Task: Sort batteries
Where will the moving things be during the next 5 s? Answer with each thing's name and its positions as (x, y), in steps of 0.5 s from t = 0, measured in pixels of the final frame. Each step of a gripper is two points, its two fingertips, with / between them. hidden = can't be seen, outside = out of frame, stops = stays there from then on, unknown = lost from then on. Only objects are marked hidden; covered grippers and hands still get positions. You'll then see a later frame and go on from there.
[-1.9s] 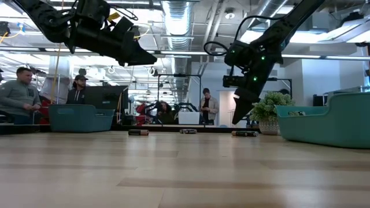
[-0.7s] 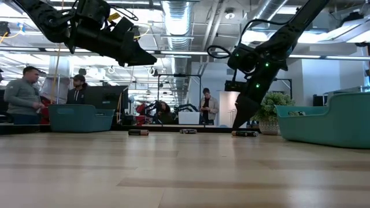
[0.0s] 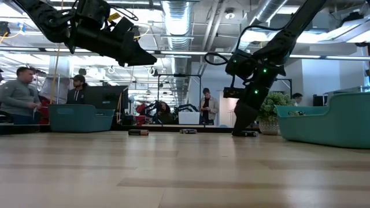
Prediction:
black and copper battery: (240, 133) (240, 133) (240, 133) (233, 124) (225, 112) (226, 65) (257, 62) (294, 72) hidden hidden hidden
robot's right gripper: (233, 137)/(235, 134) (234, 138)/(236, 136) (234, 138)/(234, 137) (231, 136)/(231, 135) (220, 121)/(220, 121) (214, 58)/(214, 59) (238, 23)/(237, 24) (280, 70)/(280, 71) (306, 81)/(307, 83) (270, 77)/(270, 82) (234, 111)/(235, 110)

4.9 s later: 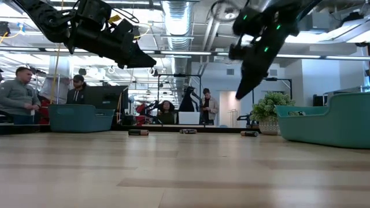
black and copper battery: (249, 133) (249, 133) (249, 133) (250, 134) (250, 134) (245, 133) (238, 120) (222, 73) (220, 48) (214, 51) (234, 73)
silver and black battery: (251, 133) (251, 133) (251, 133) (262, 133) stops
robot's right gripper: (235, 100)/(236, 100) (235, 128)/(237, 124) (243, 135)/(245, 131) (243, 136)/(246, 132) (244, 144)/(246, 141) (242, 143)/(242, 143) (229, 123)/(230, 123) (214, 64)/(214, 65) (215, 43)/(215, 44) (206, 40)/(205, 41) (224, 82)/(224, 82)

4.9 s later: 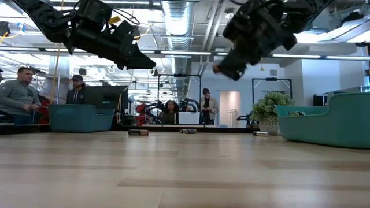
black and copper battery: (224, 71) (274, 82) (314, 90) hidden hidden hidden hidden hidden hidden hidden hidden
silver and black battery: (261, 133) (261, 133) (261, 133) (261, 133) (261, 133) (260, 133) (259, 133) (253, 131) (245, 128) (211, 101) (183, 80)
robot's left gripper: (153, 67)/(156, 65) (153, 68)/(155, 66) (153, 68)/(155, 66) (152, 70)/(155, 68) (152, 70)/(155, 68) (152, 70)/(155, 68) (152, 70)/(155, 68) (152, 70)/(155, 68) (152, 70)/(155, 69) (151, 75)/(153, 73) (152, 64)/(154, 61)
robot's right gripper: (216, 68)/(216, 69) (263, 93)/(263, 93) (305, 93)/(306, 95) (275, 85)/(276, 88) (249, 109)/(252, 109) (253, 134)/(258, 132) (255, 140)/(259, 137) (253, 143)/(254, 142) (242, 134)/(243, 134) (204, 102)/(204, 102) (183, 74)/(183, 74)

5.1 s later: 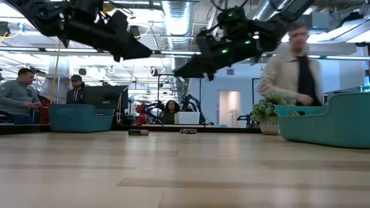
silver and black battery: (179, 77) (132, 80) (103, 81) (101, 83) (103, 83) (105, 80) (110, 67) (112, 56) (109, 53) stops
robot's left gripper: (151, 57)/(153, 54) (134, 43)/(136, 40) (129, 41)/(132, 38) (119, 55)/(123, 55) (97, 67)/(104, 67) (99, 73)/(106, 70) (101, 66)/(107, 64) (108, 68)/(112, 66) (110, 61)/(113, 60) (111, 59)/(114, 57) (112, 58)/(113, 58)
robot's right gripper: (174, 74)/(174, 75) (125, 74)/(125, 74) (96, 78)/(96, 78) (98, 78)/(99, 78) (102, 77)/(103, 78) (103, 75)/(103, 76) (110, 61)/(110, 61) (112, 50)/(112, 50) (108, 47)/(108, 47) stops

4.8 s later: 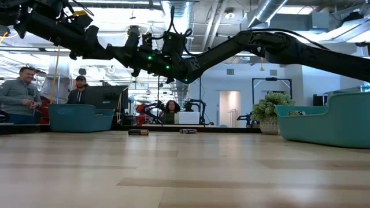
robot's left gripper: (112, 58)/(113, 58) (109, 61)/(111, 60) (99, 71)/(101, 71) (91, 81)/(98, 82) (96, 80)/(103, 80) (101, 80)/(107, 80) (115, 89)/(118, 89) (134, 101)/(134, 101) (147, 115)/(147, 115) (141, 121)/(139, 122) (138, 128)/(136, 128)
robot's right gripper: (107, 46)/(107, 46) (108, 46)/(109, 51) (119, 50)/(121, 58) (123, 47)/(125, 55) (128, 47)/(130, 53) (135, 63)/(137, 65) (158, 58)/(161, 60) (198, 45)/(201, 47) (238, 39)/(241, 41) (266, 45)/(269, 46) (270, 49)/(273, 50)

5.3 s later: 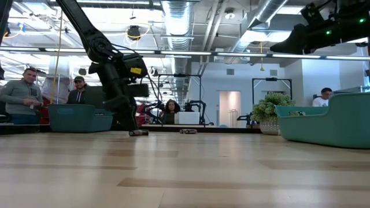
dark battery: (140, 132) (142, 132) (149, 128) (172, 115) (210, 102) (247, 88) (270, 80) hidden hidden hidden hidden
robot's left gripper: (136, 135)/(134, 136) (138, 136)/(137, 136) (141, 134)/(141, 134) (167, 106)/(167, 106) (196, 75)/(197, 75) (236, 83)/(236, 82) (285, 87)/(286, 86) (301, 90)/(302, 89) (292, 96)/(297, 90) (260, 82)/(264, 77) (193, 94)/(197, 93)

